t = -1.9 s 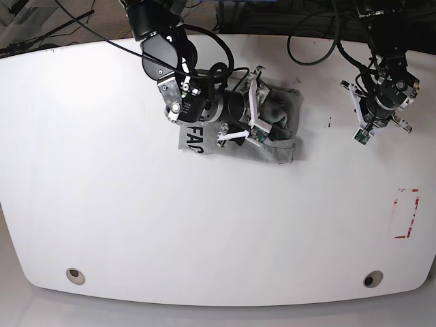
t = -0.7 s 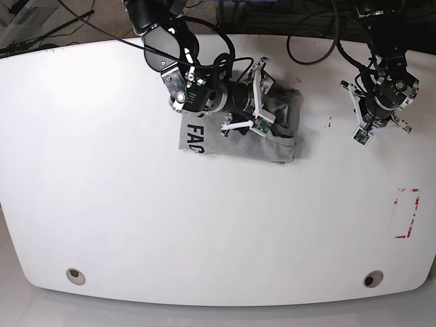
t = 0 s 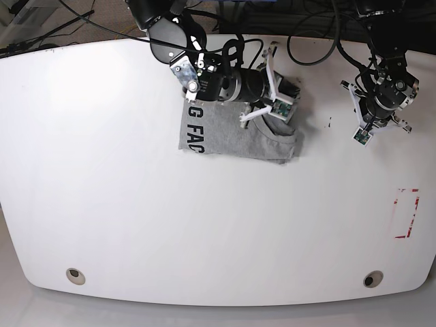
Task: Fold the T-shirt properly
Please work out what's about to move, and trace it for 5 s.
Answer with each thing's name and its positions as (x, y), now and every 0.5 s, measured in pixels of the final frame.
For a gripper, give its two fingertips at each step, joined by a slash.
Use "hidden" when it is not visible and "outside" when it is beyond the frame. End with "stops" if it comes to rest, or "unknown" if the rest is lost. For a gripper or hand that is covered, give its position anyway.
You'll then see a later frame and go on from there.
grey T-shirt with black lettering: (241, 117) (254, 111) (257, 110) (257, 110) (256, 113) (257, 112) (259, 109) (260, 108) (260, 108) (260, 108) (255, 116)
robot's left gripper: (363, 128)/(362, 127) (362, 127)/(362, 127) (365, 149)/(365, 149) (304, 148)/(303, 147) (287, 120)/(286, 120) (287, 174)/(287, 173) (333, 175)/(333, 175) (373, 134)/(372, 134) (375, 112)/(374, 112) (373, 111)/(373, 111) (364, 110)/(363, 110)
robot's right gripper: (296, 93)/(296, 94) (312, 88)/(304, 102) (300, 92)/(287, 121) (239, 132)/(223, 148) (216, 134)/(207, 140) (212, 116)/(203, 123) (223, 125)/(212, 136) (247, 150)/(231, 168) (275, 150)/(259, 165) (269, 165)/(268, 165) (248, 187)/(248, 187)

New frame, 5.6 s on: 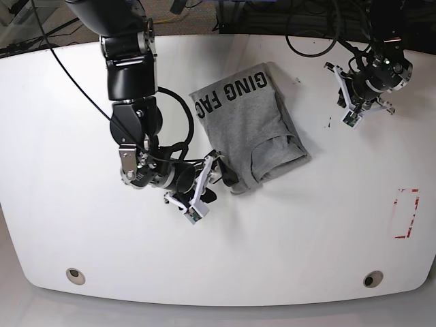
grey T-shirt with black lettering: (249, 127) (249, 127) (251, 126) (264, 131) (268, 129) (268, 129) (268, 129) (268, 130) (269, 130) (268, 129) (271, 133)
robot's left gripper: (339, 111)/(339, 111) (278, 144)/(278, 143) (252, 126)/(251, 125) (289, 142)/(289, 142) (341, 186)/(323, 176) (321, 188)/(298, 179) (297, 179)/(291, 175) (306, 175)/(300, 172) (308, 175)/(290, 162) (300, 167)/(299, 166) (304, 188)/(303, 187)
robot's right gripper: (232, 182)/(213, 195) (210, 131)/(197, 143) (206, 118)/(192, 128) (226, 106)/(214, 119) (236, 102)/(224, 115) (236, 107)/(224, 122) (235, 108)/(223, 122) (236, 110)/(224, 124) (236, 110)/(224, 124) (237, 110)/(225, 124) (241, 109)/(228, 123)

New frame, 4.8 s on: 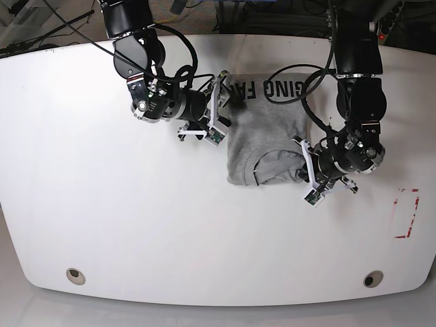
grey T-shirt with black lettering: (268, 129) (277, 139) (277, 139) (277, 139) (277, 139) (275, 141) (273, 142) (272, 143) (272, 143) (266, 142) (262, 141)
robot's left gripper: (303, 181)/(302, 180) (311, 194)/(310, 193) (327, 215)/(309, 201) (323, 179)/(305, 161) (340, 140)/(322, 124) (331, 124)/(314, 108) (321, 122)/(305, 105) (341, 155)/(321, 140) (312, 145)/(293, 132) (323, 148)/(305, 135) (322, 176)/(301, 162)
robot's right gripper: (240, 109)/(228, 124) (241, 109)/(228, 123) (244, 111)/(231, 127) (228, 155)/(214, 169) (258, 174)/(244, 186) (261, 166)/(248, 176) (242, 186)/(229, 196) (242, 171)/(229, 186) (247, 126)/(234, 140) (236, 124)/(224, 136) (224, 136)/(211, 151)

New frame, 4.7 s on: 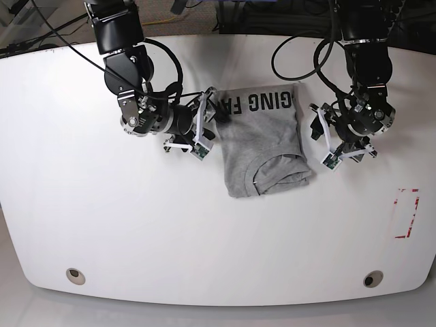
grey T-shirt with black lettering: (262, 141) (262, 141) (262, 141) (276, 142) (368, 139) (427, 126) stops
robot's left gripper: (332, 156)/(314, 143) (287, 175)/(266, 160) (265, 174)/(231, 167) (284, 160)/(254, 150) (373, 154)/(347, 138) outside/(418, 121) (416, 176)/(389, 159) (361, 159)/(328, 154) (344, 64)/(309, 60) outside outside
robot's right gripper: (226, 123)/(213, 137) (217, 137)/(203, 151) (214, 136)/(201, 151) (208, 139)/(194, 153) (197, 145)/(182, 158) (196, 145)/(181, 158) (195, 154)/(180, 167) (153, 147)/(135, 154) (127, 81)/(110, 85) (134, 12)/(117, 17) outside

